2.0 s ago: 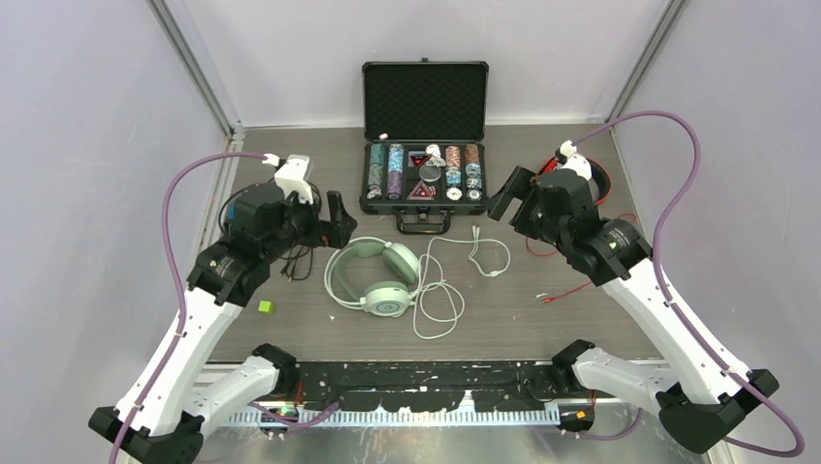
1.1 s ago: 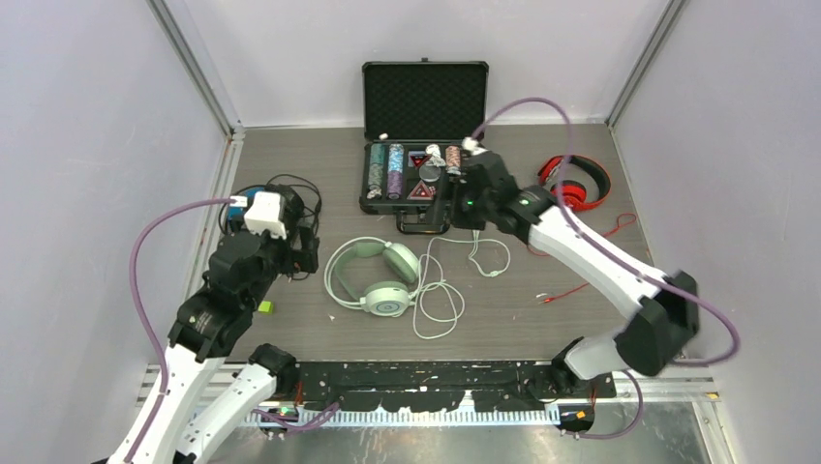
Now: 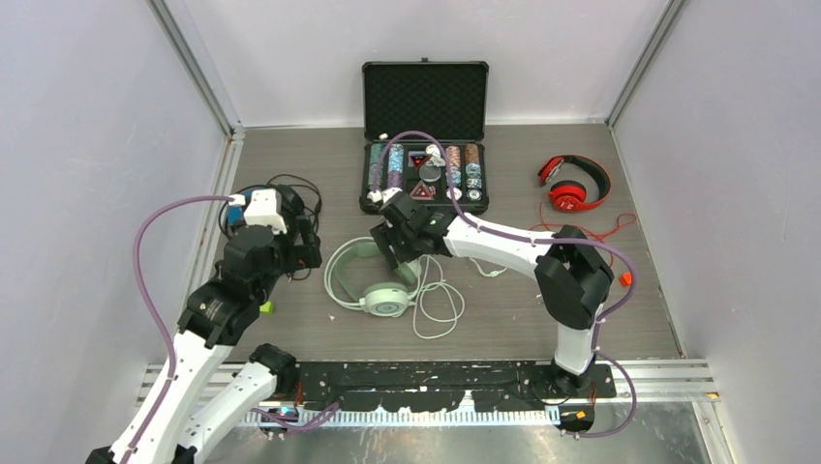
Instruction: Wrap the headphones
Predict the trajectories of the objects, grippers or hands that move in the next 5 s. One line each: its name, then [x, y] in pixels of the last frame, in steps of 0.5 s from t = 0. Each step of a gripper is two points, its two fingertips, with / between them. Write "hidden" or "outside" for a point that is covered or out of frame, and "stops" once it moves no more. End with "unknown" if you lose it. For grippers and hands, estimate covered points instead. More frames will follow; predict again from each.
mint green headphones with cable: [376, 278] [377, 276] [380, 262] [384, 245] [385, 242] [386, 240] [385, 242] [384, 242] [379, 229] [373, 217] [374, 213]
robot's left gripper: [276, 240]/[318, 237] [286, 245]/[325, 240] [305, 242]/[345, 237] [326, 227]/[363, 230] [333, 220]/[358, 224] [342, 224]/[352, 226] [328, 218]/[360, 225] [334, 221]/[358, 228] [342, 225]/[343, 226] [320, 203]/[322, 203] [326, 193]/[328, 193]
robot's right gripper: [390, 263]/[413, 249] [399, 267]/[416, 255] [416, 246]/[429, 239] [417, 243]/[430, 236] [420, 243]/[433, 236] [420, 239]/[433, 233] [420, 240]/[433, 235] [419, 241]/[432, 235] [414, 241]/[433, 233] [421, 220]/[448, 205] [395, 241]/[413, 214]

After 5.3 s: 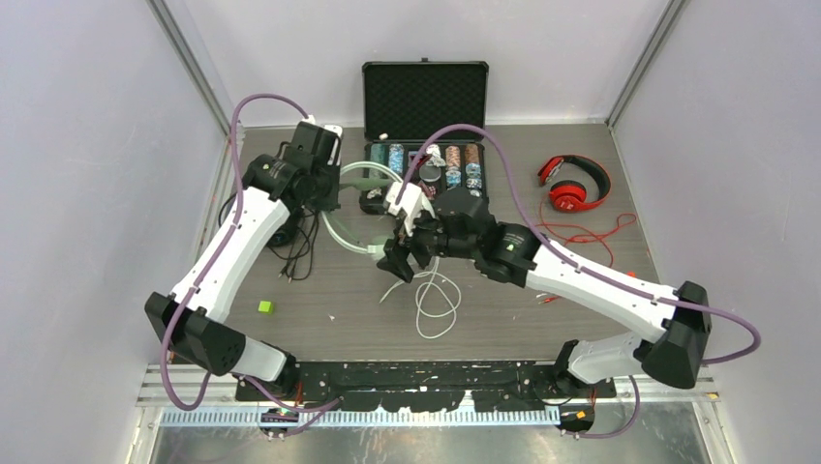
mint green headphones with cable: [375, 213] [388, 220] [408, 228] [432, 210] [425, 203] [421, 197] [422, 195] [421, 200] [420, 207] [415, 208] [401, 204]
robot's left gripper: [330, 204]/[332, 204] [335, 208]/[337, 208] [305, 173]/[345, 177] [304, 174]/[343, 190] [336, 183]/[370, 205] [369, 164]/[396, 186] [377, 157]/[403, 179] [382, 152]/[405, 176] [387, 154]/[403, 172] [388, 167]/[390, 168] [355, 180]/[356, 180]
robot's right gripper: [379, 263]/[394, 232] [384, 267]/[393, 246] [381, 249]/[391, 241] [400, 184]/[405, 191] [412, 172]/[411, 182] [417, 169]/[414, 180] [423, 169]/[417, 179] [419, 176]/[414, 187] [419, 182]/[413, 192] [418, 182]/[413, 194] [432, 183]/[442, 194]

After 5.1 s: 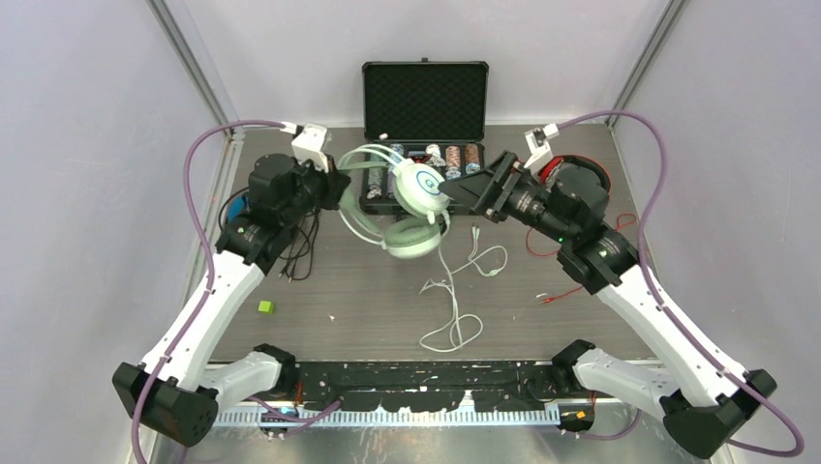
mint green headphones with cable: [399, 204] [378, 185] [374, 166] [365, 150] [316, 98] [315, 100] [327, 107] [309, 95] [288, 81] [285, 73] [315, 78]
robot's left gripper: [345, 177]/[347, 177] [317, 181]/[319, 181] [310, 161]/[312, 161] [300, 150]/[302, 150] [239, 99]/[241, 99] [224, 96]/[227, 95] [252, 109]/[255, 108] [265, 109]/[267, 109] [246, 94]/[248, 94] [206, 91]/[209, 90] [279, 93]/[280, 92]
robot's right gripper: [441, 185]/[454, 193] [446, 195]/[463, 189] [414, 229]/[431, 210] [421, 227]/[431, 218] [467, 237]/[473, 236] [509, 230]/[512, 231] [424, 201]/[440, 191] [392, 228]/[401, 208] [430, 222]/[430, 222] [502, 206]/[502, 206] [488, 194]/[488, 194]

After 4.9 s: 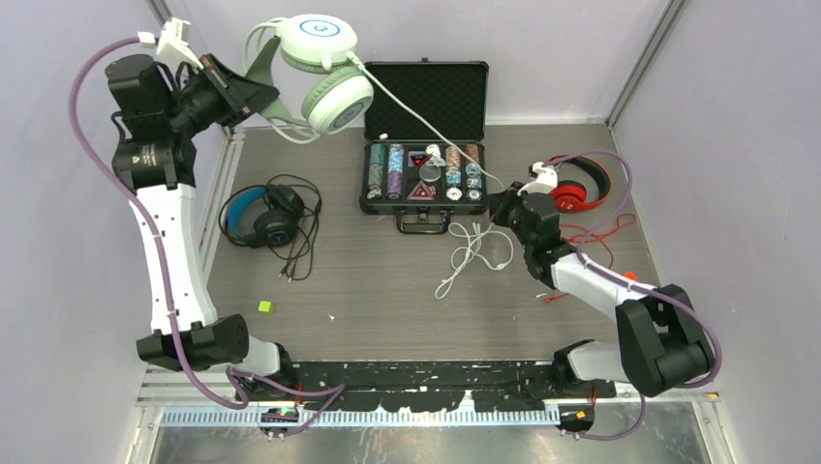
mint green headphones with cable: [314, 77] [324, 87] [385, 159] [428, 283] [413, 289] [394, 271] [381, 254] [369, 229] [366, 187] [374, 154] [377, 150]
robot's left gripper: [273, 90]/[274, 89] [299, 102]/[300, 101] [366, 147]/[367, 147] [411, 254]/[412, 255] [369, 246]/[371, 247] [350, 240]/[351, 241] [330, 226]/[332, 227] [309, 215]/[311, 215] [301, 194]/[303, 194] [321, 172]/[322, 171] [322, 166]/[324, 165]
robot's right gripper: [490, 197]/[491, 197] [475, 184]/[475, 184] [459, 174]/[460, 174] [454, 150]/[454, 149] [462, 148]/[462, 148] [458, 150]/[459, 150] [442, 171]/[442, 171] [392, 199]/[392, 199] [361, 231]/[361, 231] [389, 262]/[389, 262] [409, 226]/[419, 223]

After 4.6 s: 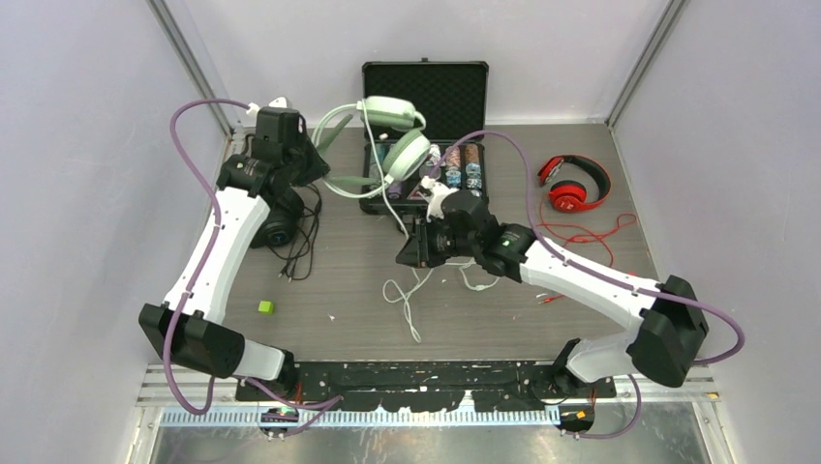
mint green headphones with cable: [377, 146] [376, 151] [376, 155] [376, 156] [376, 159] [379, 157] [381, 150] [383, 140] [389, 128] [395, 121] [395, 120]
robot's left gripper: [323, 168]/[325, 167] [323, 166]/[325, 165] [323, 168]/[325, 168] [324, 169]/[326, 168] [324, 171]/[326, 170] [324, 175]/[326, 174] [324, 159]/[326, 159] [316, 153]/[318, 152] [330, 149]/[332, 148] [340, 144]/[342, 143] [343, 142]/[345, 141]
robot's right gripper: [398, 261]/[402, 259] [411, 200]/[422, 197] [382, 147]/[395, 148] [374, 146]/[376, 146] [351, 145]/[351, 145] [361, 160]/[362, 160] [373, 177]/[386, 173] [398, 218]/[414, 204] [384, 229]/[402, 211] [383, 218]/[383, 218] [364, 221]/[364, 220]

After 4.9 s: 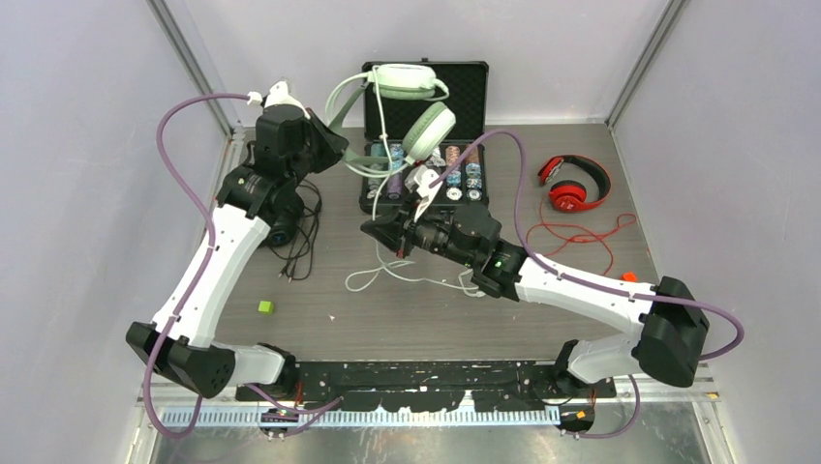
mint green headphones with cable: [395, 119] [398, 125] [400, 127] [402, 129] [406, 129] [401, 130] [393, 138] [399, 177] [410, 206] [413, 221] [415, 230]
robot's left gripper: [343, 142]/[344, 141] [345, 145]/[346, 144] [347, 144]/[349, 143] [351, 147]/[353, 146] [356, 148]/[358, 147] [356, 143]/[358, 142] [347, 155]/[349, 154] [349, 176]/[351, 176] [366, 188]/[368, 188] [373, 193]/[374, 194] [376, 199]/[378, 200]
robot's right gripper: [364, 223]/[364, 223] [349, 217]/[349, 217] [347, 224]/[347, 224] [337, 216]/[337, 216] [339, 222]/[339, 222] [357, 232]/[362, 229] [380, 220]/[397, 208] [406, 145]/[433, 125] [425, 166]/[440, 148] [427, 187]/[437, 167] [418, 188]/[426, 173]

